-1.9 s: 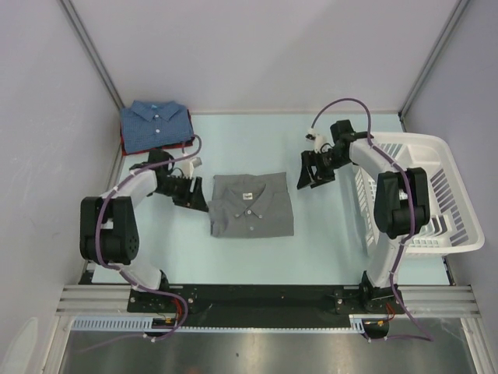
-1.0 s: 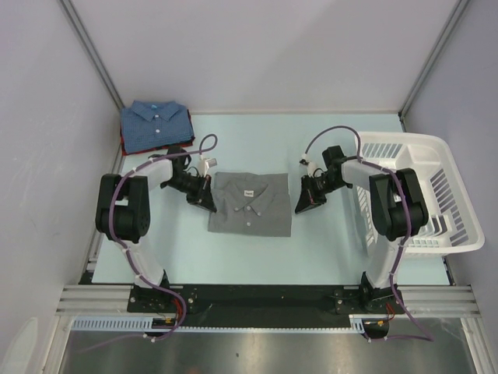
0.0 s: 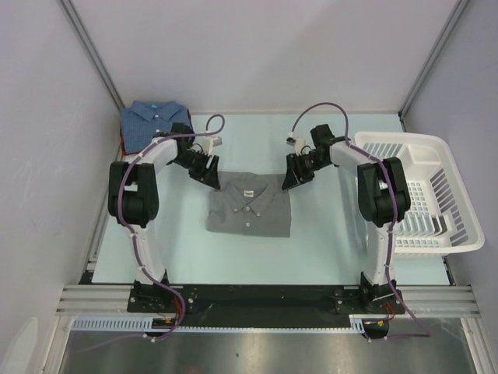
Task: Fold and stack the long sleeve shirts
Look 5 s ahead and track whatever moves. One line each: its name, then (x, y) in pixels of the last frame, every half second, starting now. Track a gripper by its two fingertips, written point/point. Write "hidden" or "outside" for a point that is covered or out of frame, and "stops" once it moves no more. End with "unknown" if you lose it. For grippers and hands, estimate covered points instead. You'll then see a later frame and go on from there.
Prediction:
robot's left gripper: (212, 184)/(220, 188) (214, 189)/(221, 193) (211, 191)/(217, 193) (214, 195)/(214, 195) (214, 183)/(214, 183) (215, 170)/(215, 170) (209, 173)/(217, 175) (195, 133)/(210, 152) (234, 215)/(243, 214) (241, 221)/(248, 214) (221, 220)/(226, 210)
robot's right gripper: (283, 188)/(289, 187) (284, 195)/(289, 193) (286, 198)/(286, 198) (285, 195)/(285, 195) (287, 187)/(287, 187) (288, 173)/(288, 173) (286, 177)/(295, 175) (260, 173)/(271, 163) (247, 207)/(258, 210) (249, 214)/(258, 224) (267, 211)/(273, 222)

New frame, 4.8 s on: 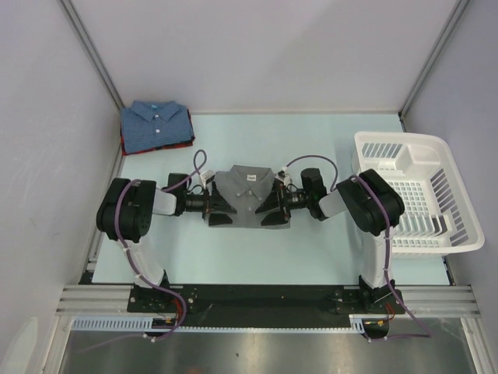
robot's left gripper: (232, 221)/(236, 212) (212, 221)/(218, 210) (247, 181)/(255, 181) (231, 179)/(238, 173) (192, 173)/(203, 166) (169, 202)/(186, 191) (164, 210)/(183, 199) (166, 212)/(184, 200) (194, 214)/(203, 201) (207, 208)/(212, 193) (223, 202)/(227, 193)
robot's right gripper: (257, 214)/(263, 224) (277, 209)/(285, 221) (264, 177)/(272, 184) (269, 177)/(275, 187) (271, 171)/(280, 178) (221, 214)/(226, 204) (215, 234)/(217, 225) (214, 224)/(214, 224) (219, 210)/(219, 210) stops

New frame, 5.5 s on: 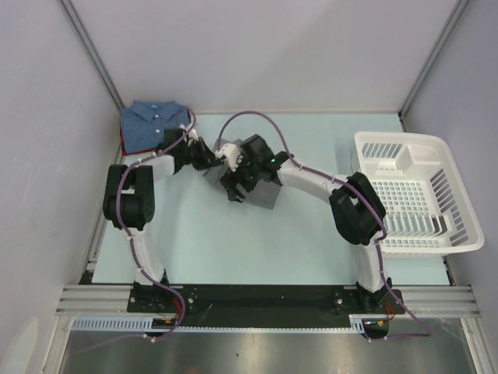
grey button-up shirt: (245, 175) (217, 130) (202, 119) (191, 111) (183, 105) (166, 113) (155, 125) (150, 132) stops
robot's left gripper: (222, 163)/(222, 163) (203, 108)/(203, 108) (190, 107)/(190, 107) (179, 99)/(179, 99) (175, 86)/(175, 86) (145, 94)/(146, 94) (116, 109)/(131, 112) (110, 125)/(133, 127) (119, 152)/(140, 150) (124, 168)/(144, 166) (127, 170)/(148, 171)
robot's right gripper: (230, 199)/(241, 181) (270, 185)/(284, 171) (275, 188)/(290, 174) (275, 188)/(289, 174) (273, 188)/(287, 174) (273, 188)/(287, 174) (273, 188)/(287, 174) (271, 183)/(285, 169) (267, 174)/(282, 162) (230, 131)/(242, 130) (224, 150)/(236, 152)

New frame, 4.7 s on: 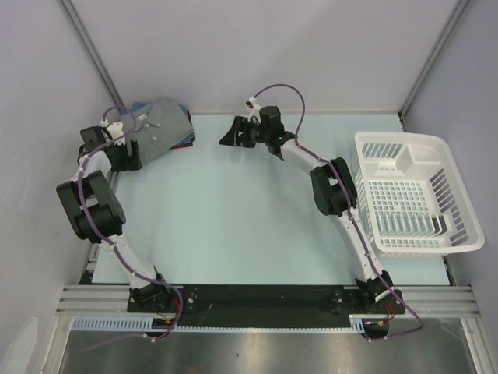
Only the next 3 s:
robot's left gripper: (122, 167)/(142, 165) (129, 167)/(149, 170) (130, 168)/(132, 168) (117, 151)/(117, 151) (108, 143)/(111, 144) (96, 149)/(120, 157) (149, 110)/(173, 122)
robot's right gripper: (221, 142)/(232, 143) (230, 148)/(242, 150) (235, 144)/(246, 146) (237, 148)/(248, 150) (239, 147)/(251, 149) (241, 144)/(254, 144) (270, 128)/(287, 126)

